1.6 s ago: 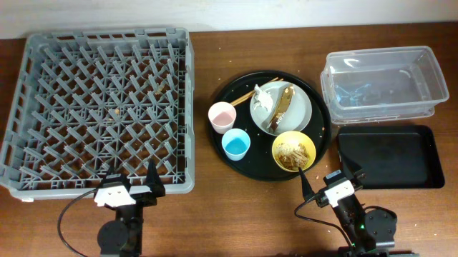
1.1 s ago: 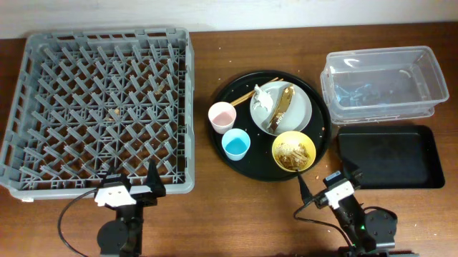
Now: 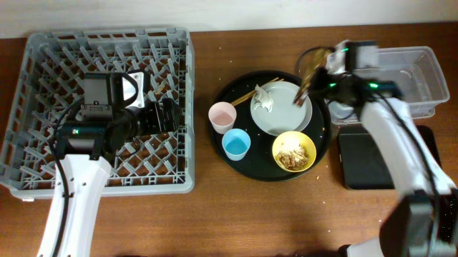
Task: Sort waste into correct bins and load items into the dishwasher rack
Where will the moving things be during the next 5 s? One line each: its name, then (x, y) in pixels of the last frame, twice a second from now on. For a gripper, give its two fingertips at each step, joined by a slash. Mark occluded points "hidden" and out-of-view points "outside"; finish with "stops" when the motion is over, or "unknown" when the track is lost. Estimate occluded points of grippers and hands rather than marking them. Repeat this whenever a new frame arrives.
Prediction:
gold wrapper: (310, 77) (338, 85) (365, 92) (379, 95) stops
crumpled white napkin: (262, 99) (299, 92) (336, 85) (351, 75) stops
blue cup: (235, 144) (235, 144) (235, 144) (235, 144) (232, 129) (187, 123) (102, 144) (92, 153) (92, 152) hidden hidden
robot's left gripper: (146, 116)/(180, 110) (146, 115)/(180, 110) (146, 116)/(180, 110) (146, 116)/(181, 111) (164, 102)/(187, 97) (224, 121)/(223, 128) (75, 164)/(93, 147) (83, 166)/(106, 137) (86, 154)/(86, 154) (123, 122)/(141, 113) (211, 107)/(213, 112)
robot's right gripper: (310, 83)/(310, 83) (282, 84)/(298, 86) (302, 65)/(302, 65) (286, 131)/(304, 132) (257, 131)/(257, 131) (215, 112)/(215, 110) (259, 115)/(275, 114) (262, 118)/(279, 116) (247, 120)/(266, 115) (228, 109)/(244, 106) (234, 109)/(234, 109)

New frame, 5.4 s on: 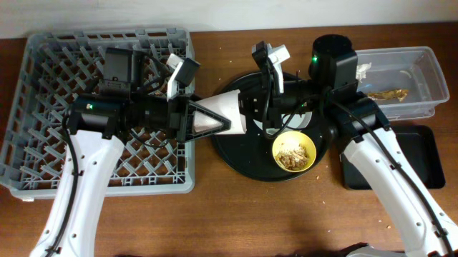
pink cup: (221, 114) (160, 125) (133, 148) stops
yellow bowl: (293, 151) (293, 151) (293, 150) (293, 148) (359, 137) (374, 134) (361, 135) (304, 147) (277, 151) (276, 151) (284, 151)
food scraps: (293, 156) (293, 156) (293, 155) (294, 153) (358, 166) (373, 168) stops
robot's left gripper: (230, 117)/(229, 125) (107, 141)/(129, 130) (114, 160)/(143, 137) (162, 119)/(193, 119) (163, 119)/(193, 119) (163, 119)/(193, 119) (163, 119)/(193, 119) (163, 119)/(193, 119) (164, 112)/(194, 113) (237, 91)/(247, 96) (240, 100)/(242, 101)
robot's right gripper: (224, 101)/(224, 101) (265, 115)/(282, 116) (271, 125)/(292, 125) (273, 157)/(274, 157) (372, 126)/(372, 126) (376, 130)/(376, 130) (370, 131)/(370, 131) (300, 135)/(300, 135) (257, 158)/(270, 153) (316, 123)/(344, 133) (317, 124)/(342, 133)

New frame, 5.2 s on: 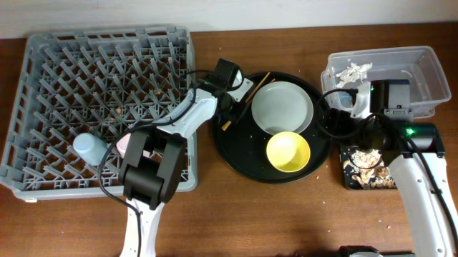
yellow bowl: (288, 151) (288, 151) (288, 151) (291, 148) (296, 143) (292, 144) (289, 144) (276, 132) (143, 93) (88, 93) (119, 98)
wooden chopstick: (245, 100) (182, 90) (179, 104) stops
wooden chopstick: (248, 104) (248, 104) (248, 104) (224, 100) (178, 98) (179, 104) stops
robot's left gripper: (241, 112)/(241, 112) (183, 101)/(183, 101) (226, 96)/(234, 98) (232, 123)/(232, 123) (177, 113)/(184, 113) (281, 141)/(289, 144) (270, 138)/(280, 142) (278, 146)/(282, 147) (109, 80)/(109, 80) (80, 96)/(80, 96) (120, 112)/(131, 114)
robot's right gripper: (317, 124)/(342, 133) (317, 124)/(342, 133) (316, 124)/(342, 133) (316, 125)/(341, 134) (316, 125)/(341, 134) (361, 123)/(389, 147) (368, 124)/(395, 150) stops

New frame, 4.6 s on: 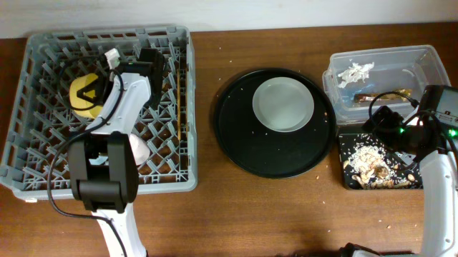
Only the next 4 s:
yellow bowl: (88, 96) (127, 99) stops
grey plate: (283, 104) (283, 104) (284, 114) hidden (82, 80) (90, 86) (95, 89) stops
robot's left gripper: (79, 95)/(79, 95) (139, 99)/(154, 99) (247, 112)/(261, 111) (206, 94)/(206, 94) (54, 78)/(54, 78) (71, 100)/(117, 97) (120, 132)/(167, 140) (137, 162)/(175, 167) (138, 162)/(175, 167)

